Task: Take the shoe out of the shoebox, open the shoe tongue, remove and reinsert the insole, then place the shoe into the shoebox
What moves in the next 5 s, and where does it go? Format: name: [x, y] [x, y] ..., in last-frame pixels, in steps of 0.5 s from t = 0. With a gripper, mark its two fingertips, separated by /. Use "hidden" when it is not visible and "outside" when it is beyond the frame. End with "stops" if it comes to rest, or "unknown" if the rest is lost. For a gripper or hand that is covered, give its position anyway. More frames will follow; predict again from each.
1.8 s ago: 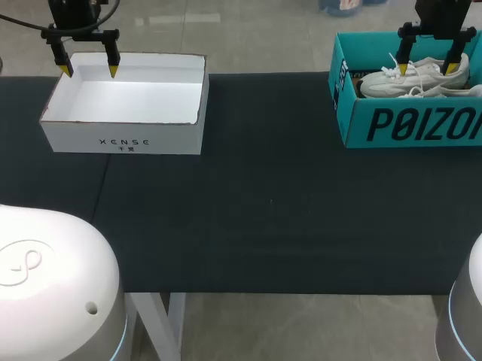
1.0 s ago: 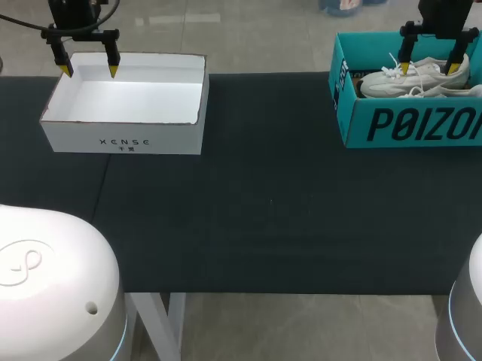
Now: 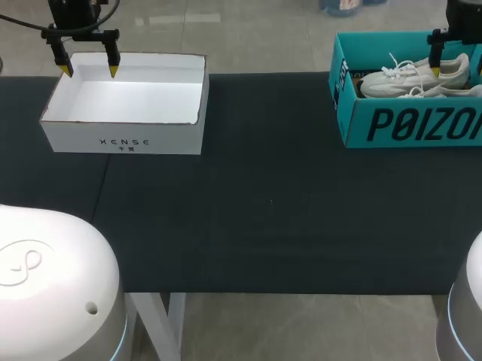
white sneaker: [423, 107] [423, 107] [423, 107] [423, 107] [424, 106] [426, 89] [429, 61] [429, 50] [396, 81] [343, 136] [303, 176]
blue and black insole: hidden hidden hidden hidden hidden hidden [430, 59] [429, 53] [396, 83] [342, 138] [302, 179]
robot's right gripper: [437, 76]/[476, 73] [455, 74]/outside [460, 83]/outside [458, 102]/outside [472, 106]/outside outside outside outside [473, 51]/[478, 51] [410, 117]/[415, 117] [367, 173]/[371, 173]

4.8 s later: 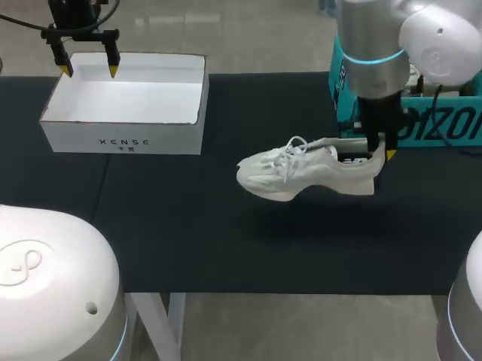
white sneaker: [311, 169] [291, 187] [275, 202] stops
blue and black insole: [310, 171] [290, 189] [274, 204] stops
robot's right gripper: [381, 157]/[386, 157] [353, 191]/[358, 191] [324, 197]/[342, 196] [317, 199]/[357, 185] [341, 208]/[369, 182] [350, 215]/[360, 180] [357, 210]/[362, 176] [355, 208]/[353, 176] [347, 212]/[350, 181] [338, 219]/[342, 190] [320, 223]/[321, 193]

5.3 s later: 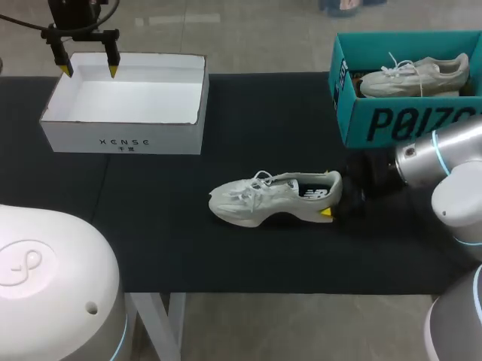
robot's left gripper: [74, 76]/[113, 76] [74, 76]/[113, 76] [74, 76]/[113, 76] [82, 77]/[120, 76] [136, 101]/[175, 97] [192, 126]/[231, 127] [229, 151]/[267, 152] [234, 151]/[272, 153] [264, 149]/[302, 154] [270, 172]/[308, 177] [265, 177]/[301, 183]

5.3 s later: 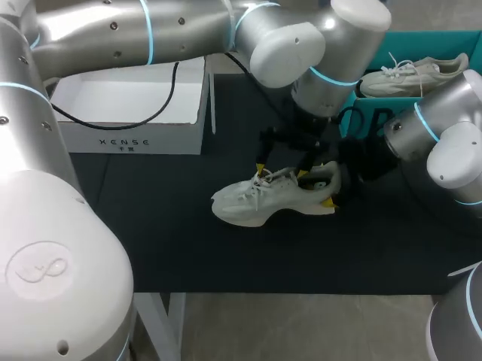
robot's left gripper: [261, 172]/[294, 176] [269, 171]/[277, 171] [251, 168]/[252, 168] [219, 195]/[226, 193] [228, 185]/[263, 178] [254, 178]/[291, 185] [280, 153]/[304, 171] [294, 157]/[296, 162] [292, 159]/[292, 159] [288, 152]/[288, 152] [291, 147]/[291, 147]

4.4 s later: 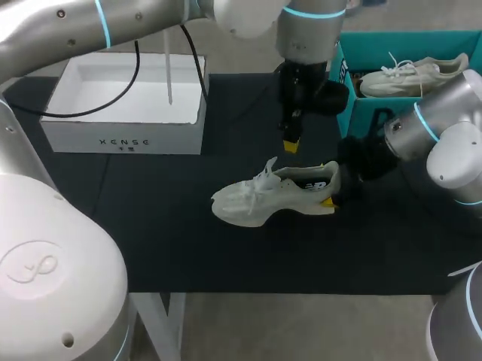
robot's left gripper: [291, 150]/[291, 150] [289, 152]/[289, 152] [304, 140]/[304, 140] [306, 172]/[306, 172] [308, 183]/[308, 183] [299, 190]/[299, 190] [293, 195]/[292, 202] [290, 192]/[290, 198] [290, 198]/[289, 210] [290, 192]/[289, 206] [288, 185]/[288, 207]

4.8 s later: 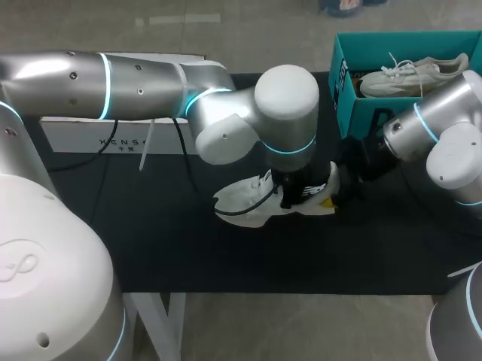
blue and black insole: [276, 197] [276, 195] [276, 192] [276, 189] [278, 178] [289, 153] [308, 112] [305, 101] [307, 88] [327, 93] [328, 105]
robot's left gripper: [289, 182]/[288, 209] [287, 193]/[287, 202] [286, 196]/[287, 196] [285, 182]/[285, 183] [280, 168]/[281, 169] [286, 148]/[286, 148] [308, 102]/[308, 103] [305, 100]/[305, 101] [304, 81]/[304, 81] [325, 84]/[325, 84] [321, 98]/[321, 98]

